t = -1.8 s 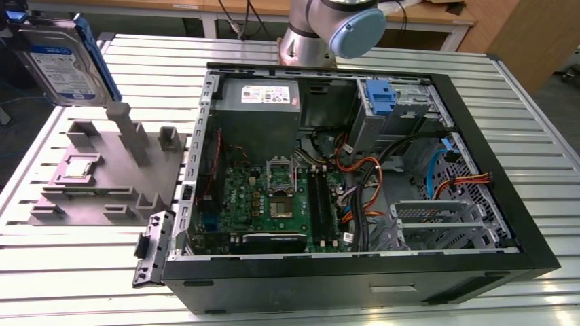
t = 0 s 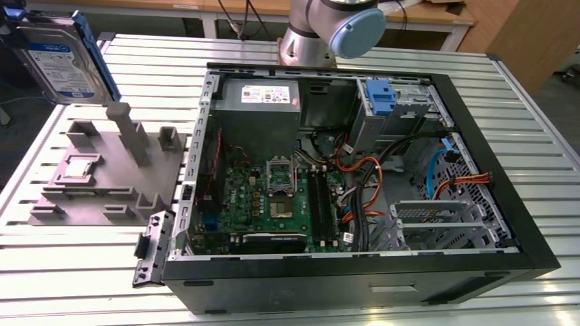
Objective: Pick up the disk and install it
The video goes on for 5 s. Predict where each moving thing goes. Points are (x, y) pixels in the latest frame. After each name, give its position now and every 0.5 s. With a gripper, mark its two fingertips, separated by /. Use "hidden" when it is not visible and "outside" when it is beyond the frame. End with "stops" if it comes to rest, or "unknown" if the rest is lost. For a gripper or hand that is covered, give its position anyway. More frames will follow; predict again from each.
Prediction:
hard disk in blue caddy: (62, 60) (61, 59) (61, 58) (62, 58) (62, 58) (61, 56) (59, 54) (58, 52) (56, 50) (55, 48) (54, 45)
gripper: (30, 36)/(20, 47) (29, 35)/(20, 46) (30, 35)/(20, 46) (31, 35)/(21, 46) (31, 35)/(21, 46) (30, 33)/(20, 44) (28, 30)/(17, 41) (25, 26)/(15, 37) (23, 22)/(12, 33) (20, 18)/(9, 29) (18, 14)/(7, 25)

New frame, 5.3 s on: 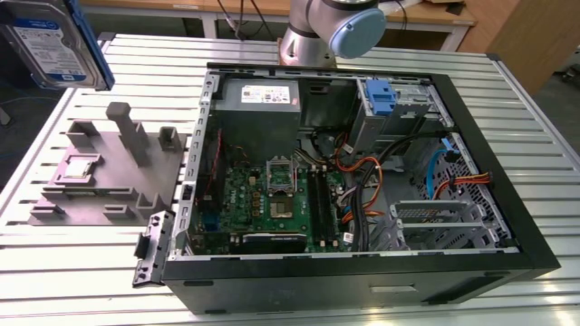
hard disk in blue caddy: (53, 43) (53, 41) (52, 38) (50, 35) (49, 33) (48, 31) (48, 29) (46, 26) (45, 24) (44, 22) (43, 20)
gripper: (17, 12)/(5, 23) (15, 9)/(3, 20) (12, 6)/(1, 16) (10, 2)/outside outside outside outside outside outside outside outside

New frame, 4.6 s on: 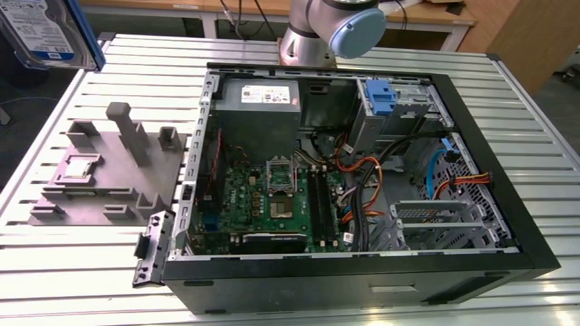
hard disk in blue caddy: (43, 22) (42, 19) (41, 17) (40, 14) (39, 13) stops

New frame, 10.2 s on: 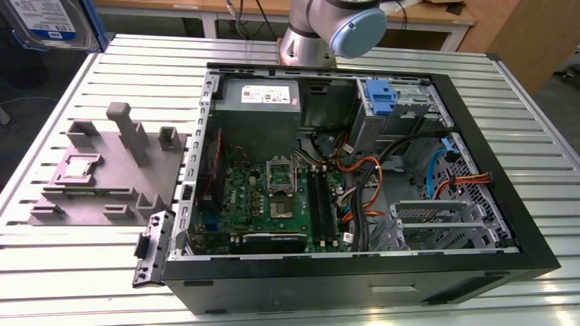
hard disk in blue caddy: (47, 4) (48, 4) (49, 4) (51, 4) (52, 4) (53, 4) (55, 5) stops

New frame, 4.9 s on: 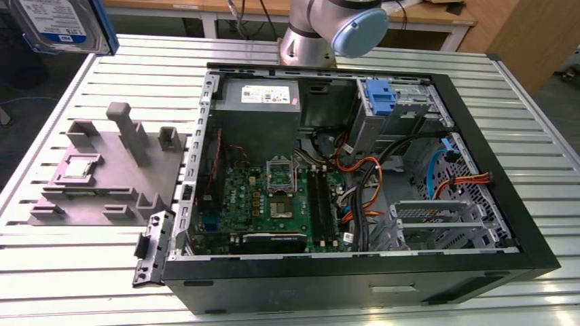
hard disk in blue caddy: (58, 7) (57, 9) (60, 10) (64, 10) (67, 10) (68, 10) (70, 11) (71, 11) stops

